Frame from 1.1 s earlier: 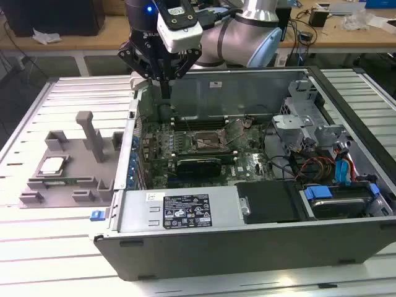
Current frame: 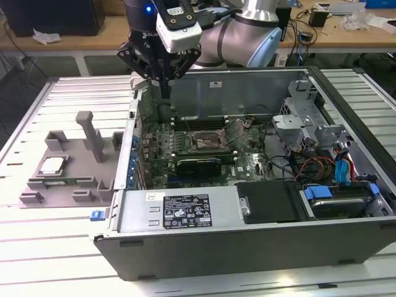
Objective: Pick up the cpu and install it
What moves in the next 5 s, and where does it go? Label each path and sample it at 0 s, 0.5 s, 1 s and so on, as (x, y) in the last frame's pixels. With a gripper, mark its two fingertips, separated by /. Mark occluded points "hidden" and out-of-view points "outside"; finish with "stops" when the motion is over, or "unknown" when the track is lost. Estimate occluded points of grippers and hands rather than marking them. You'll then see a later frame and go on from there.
gripper: (168, 96)/(167, 96) (164, 96)/(164, 96) (157, 97)/(157, 97) (148, 97)/(147, 97) (140, 97)/(140, 97) (133, 97)/(132, 97) (126, 97)/(125, 97) (115, 97)/(114, 97) (107, 97)/(107, 97) (100, 98)/(99, 98) (89, 98)/(88, 98)

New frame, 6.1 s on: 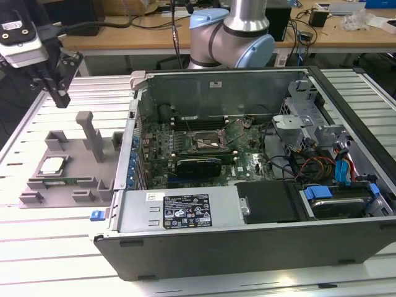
gripper: (63, 104)/(63, 104) (47, 107)/(47, 107) (36, 110)/(36, 110) (33, 115)/(32, 115) (36, 117)/(36, 117) (41, 119)/(40, 119) (44, 121)/(44, 121) stops

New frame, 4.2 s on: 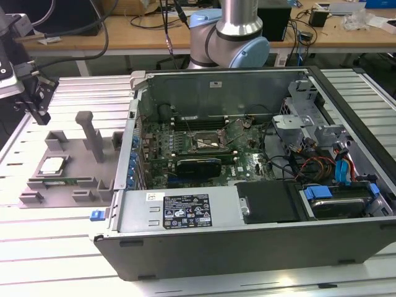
gripper: (45, 121)/(44, 121) (44, 122)/(44, 122) (41, 124)/(40, 124) (37, 127)/(37, 127) (40, 132)/(39, 132) (43, 140)/(42, 140) (45, 147)/(45, 147) (47, 152)/(47, 152) (49, 159)/(49, 159) (49, 162)/(49, 162) (48, 163)/(48, 163)

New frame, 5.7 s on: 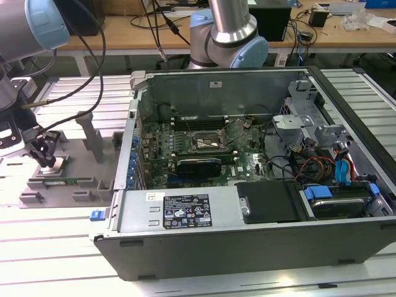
gripper: (51, 163)/(45, 163) (55, 163)/(41, 163) (59, 162)/(35, 162) (61, 163)/(38, 164) stops

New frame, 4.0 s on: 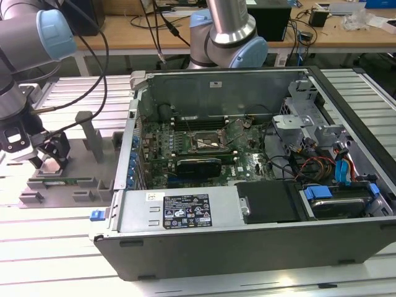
square silver CPU: (52, 165) (52, 165) (52, 165) (52, 165) (52, 165) (52, 165) (52, 165) (51, 165) (50, 163) (48, 160) (47, 157)
gripper: (63, 164)/(40, 164) (63, 164)/(40, 165) (63, 164)/(40, 164) (63, 164)/(40, 164) (63, 164)/(40, 164) (63, 164)/(40, 164) (63, 164)/(40, 164) (62, 164)/(42, 164) (61, 164)/(42, 164) (59, 161)/(40, 161) (57, 157)/(37, 157)

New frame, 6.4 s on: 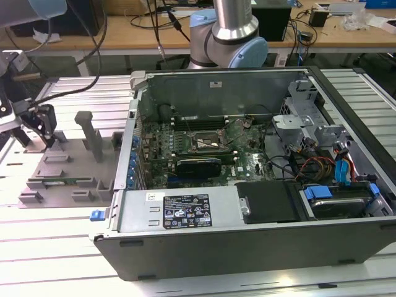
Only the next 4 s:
square silver CPU: (38, 144) (33, 136) (27, 128) (22, 121) (10, 99) (0, 80) (0, 76) (1, 74) (6, 74)
gripper: (48, 142)/(28, 142) (45, 136)/(23, 136) (40, 129)/(18, 129) (35, 119)/(12, 119) (23, 100)/outside (10, 78)/outside (8, 73)/outside (11, 73)/outside (19, 73)/outside

